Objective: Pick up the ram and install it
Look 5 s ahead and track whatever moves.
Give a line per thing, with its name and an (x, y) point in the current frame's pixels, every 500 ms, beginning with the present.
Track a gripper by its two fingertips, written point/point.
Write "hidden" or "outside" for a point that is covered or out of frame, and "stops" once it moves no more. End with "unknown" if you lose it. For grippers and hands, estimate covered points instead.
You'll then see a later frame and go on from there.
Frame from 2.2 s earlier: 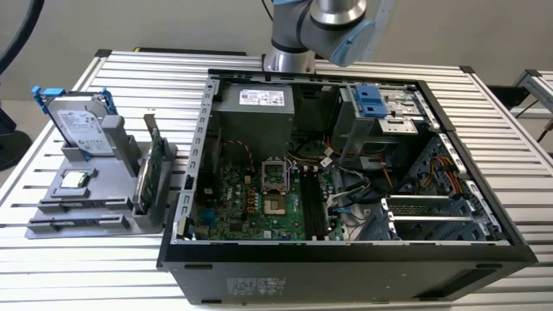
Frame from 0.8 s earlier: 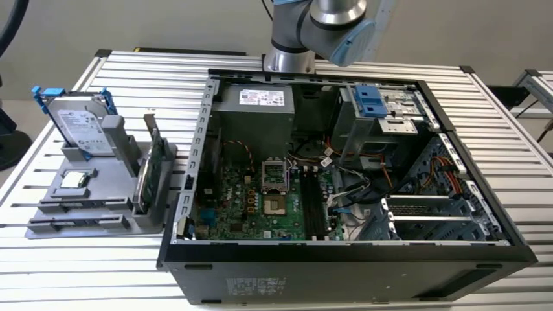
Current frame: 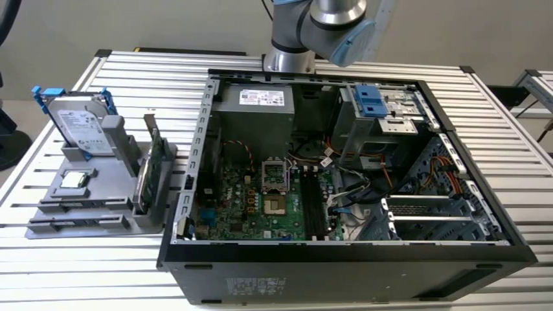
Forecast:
gripper: (7, 134)/(7, 134) (7, 134)/(7, 134) (7, 134)/(7, 134) (7, 134)/(7, 134) (7, 134)/(7, 134) outside/(10, 124) outside/(17, 101) outside/(17, 101) outside/(18, 102) stops

